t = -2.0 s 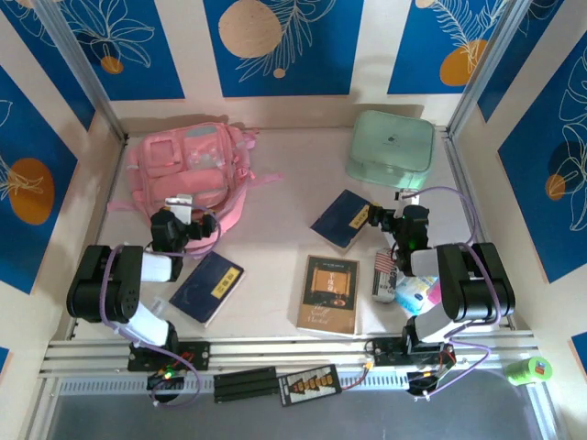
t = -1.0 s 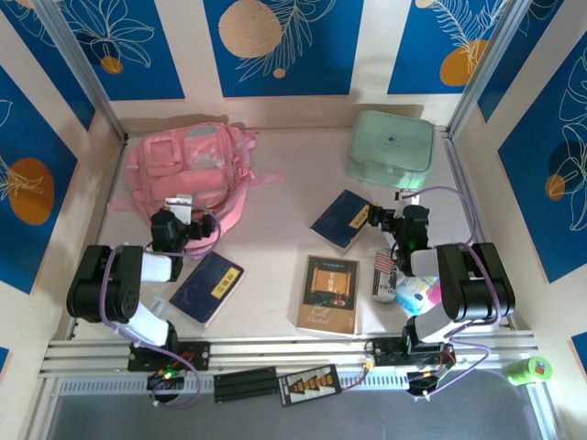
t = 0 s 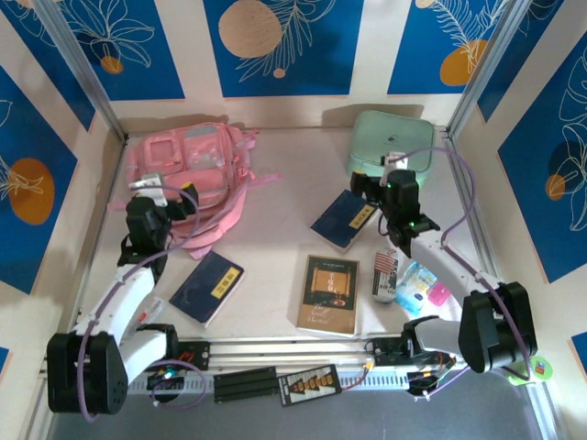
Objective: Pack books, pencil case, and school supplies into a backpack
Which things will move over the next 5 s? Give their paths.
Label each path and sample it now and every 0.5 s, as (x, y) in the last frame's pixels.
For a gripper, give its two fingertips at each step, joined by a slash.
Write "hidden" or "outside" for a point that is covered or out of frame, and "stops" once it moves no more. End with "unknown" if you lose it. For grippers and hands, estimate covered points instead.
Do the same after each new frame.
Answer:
pink backpack: (190, 186) (190, 186) (205, 187) (229, 189) (250, 190) (258, 189) (256, 182) (254, 175) (253, 175) (246, 176) (243, 176)
robot's left gripper: (150, 190)/(183, 181) (163, 182)/(193, 170) (201, 159)/(221, 148) (233, 165)/(255, 159) (280, 180)/(301, 181) (228, 196)/(253, 188) (220, 214)/(241, 202) (212, 195)/(234, 185) (236, 212)/(259, 206) (271, 217)/(285, 215) (272, 200)/(283, 198)
robot's right gripper: (369, 169)/(403, 174) (312, 178)/(341, 185) (305, 186)/(332, 195) (307, 190)/(331, 201) (321, 194)/(345, 208) (317, 198)/(340, 212) (310, 189)/(325, 198) (307, 179)/(317, 187) (307, 184)/(308, 185) (294, 177)/(294, 177) (287, 173)/(287, 174)

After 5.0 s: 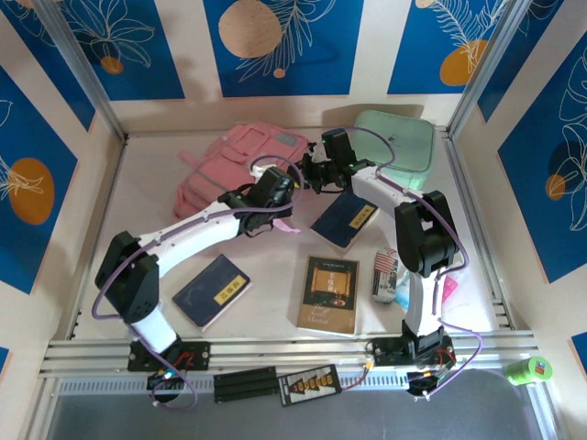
robot's left gripper: (272, 200)/(284, 197) (273, 197)/(279, 195) (272, 192)/(279, 190) (267, 185)/(275, 184) (268, 183)/(271, 183) (263, 191)/(263, 191) (249, 210)/(255, 208) (248, 209)/(257, 207) (245, 204)/(253, 201) (248, 203)/(248, 203) (228, 228)/(228, 228)
robot's right gripper: (287, 173)/(287, 174) (285, 170)/(285, 170) (285, 168)/(285, 169) (285, 165)/(285, 165) (285, 164)/(285, 165) (287, 166)/(287, 167) (289, 166)/(290, 166) (290, 164)/(290, 164) (289, 164)/(289, 165) (291, 165)/(291, 165) (297, 167)/(297, 167)

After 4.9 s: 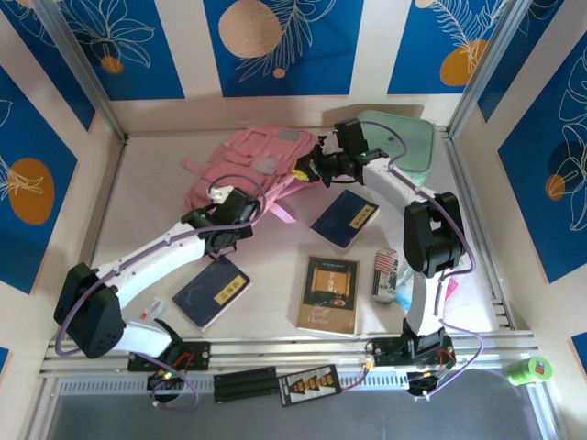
pink backpack: (251, 180) (252, 180) (252, 180) (251, 183) (255, 187) (263, 190) (265, 191) (265, 191) (267, 190) (268, 189) (272, 191)
robot's left gripper: (232, 220)/(232, 220) (229, 231)/(233, 230) (232, 230)/(232, 230) (222, 233)/(222, 233) (243, 224)/(243, 224) (276, 227)/(276, 227) (278, 228)/(278, 228) (277, 230)/(277, 230) (256, 237)/(256, 237) (228, 230)/(228, 230) (251, 231)/(251, 231)
robot's right gripper: (297, 167)/(297, 167) (297, 166)/(297, 167) (298, 166)/(298, 167) (301, 172)/(301, 172) (318, 167)/(330, 178) (299, 206)/(313, 220) (288, 215)/(301, 229) (293, 221)/(299, 227) (302, 216)/(305, 218) (311, 207)/(314, 210) (314, 198)/(326, 208)

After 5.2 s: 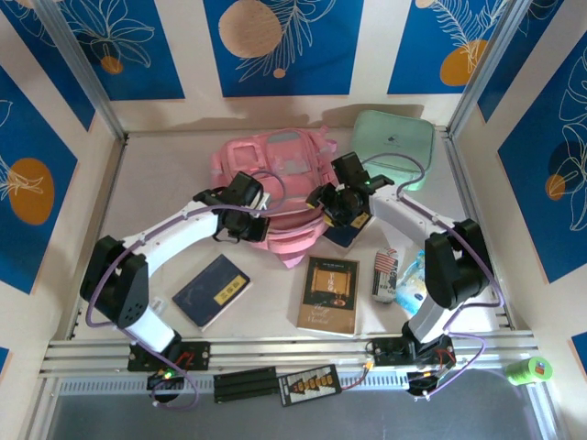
pink backpack: (274, 192) (274, 192) (274, 192) (273, 191) (273, 191) (267, 186) (261, 182) (251, 179) stops
robot's left gripper: (262, 232)/(262, 232) (265, 233)/(265, 233) (263, 237)/(263, 237) (245, 240)/(245, 240) (224, 225)/(224, 225) (215, 213)/(215, 213) (198, 201)/(211, 201) (172, 214)/(203, 205) (218, 218)/(249, 216) (252, 223)/(279, 224) (259, 222)/(286, 223)
robot's right gripper: (316, 201)/(330, 214) (304, 217)/(320, 232) (307, 230)/(315, 237) (312, 231)/(314, 232) (312, 226)/(314, 228) (312, 220)/(313, 222) (304, 217)/(305, 219) (266, 208)/(276, 216) (296, 211)/(321, 223) (327, 204)/(347, 216) (319, 213)/(338, 221)

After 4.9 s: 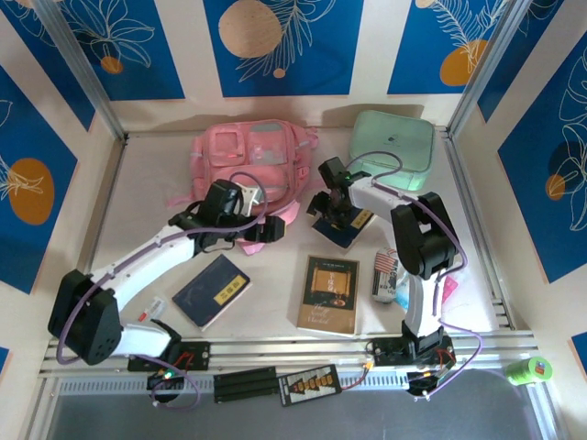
navy book with yellow label: (343, 220) (348, 223) (347, 222) (347, 222) (347, 222) (349, 218) (350, 216) (337, 202) (314, 188) (287, 179) (260, 170)
robot's left gripper: (255, 223)/(282, 224) (286, 219)/(313, 222) (314, 216)/(337, 219) (316, 221)/(330, 222) (320, 223)/(333, 223) (327, 219)/(339, 217) (338, 219)/(345, 217) (331, 215)/(333, 215) (281, 182)/(283, 181) (261, 183)/(263, 181) (258, 183)/(259, 182)
robot's right gripper: (320, 211)/(338, 220) (336, 219)/(352, 225) (367, 226)/(375, 233) (366, 232)/(370, 235) (365, 232)/(369, 235) (367, 232)/(370, 235) (363, 231)/(366, 234) (363, 221)/(370, 228) (338, 190)/(346, 209) (290, 178)/(291, 201) (277, 171)/(277, 191)

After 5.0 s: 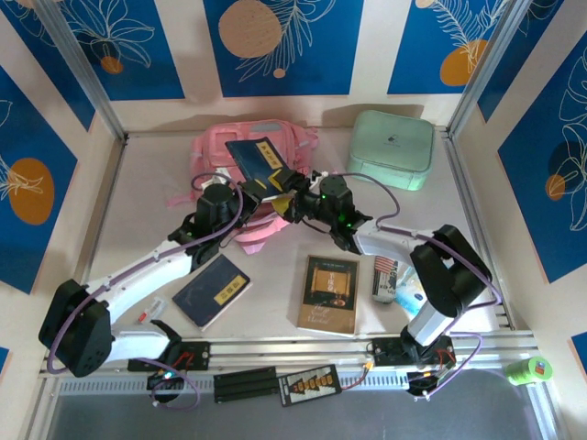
pink backpack: (251, 179) (251, 179) (251, 179) (251, 179) (261, 185) (265, 187) (266, 188) (266, 188) (269, 189) (274, 193) (274, 195)
navy book with yellow label: (260, 170) (270, 181) (282, 194) (310, 196) (339, 205) (358, 208) (361, 211) (362, 212) (361, 217) (364, 223) (374, 225)
robot's left gripper: (258, 183)/(259, 182) (253, 187)/(254, 185) (241, 204)/(257, 187) (239, 211)/(266, 205) (280, 226)/(305, 225) (279, 202)/(307, 212) (274, 196)/(291, 213) (280, 200)/(287, 208) (286, 194)/(286, 195) (278, 180)/(279, 180) (274, 172)/(274, 172)
robot's right gripper: (277, 171)/(277, 191) (277, 178)/(277, 185) (294, 194)/(295, 196) (328, 195)/(330, 197) (356, 206)/(357, 208) (375, 209)/(377, 211) (377, 213)/(379, 215) (378, 214)/(379, 216) (383, 218)/(384, 221) (375, 226)/(376, 228) (386, 225)/(387, 227)

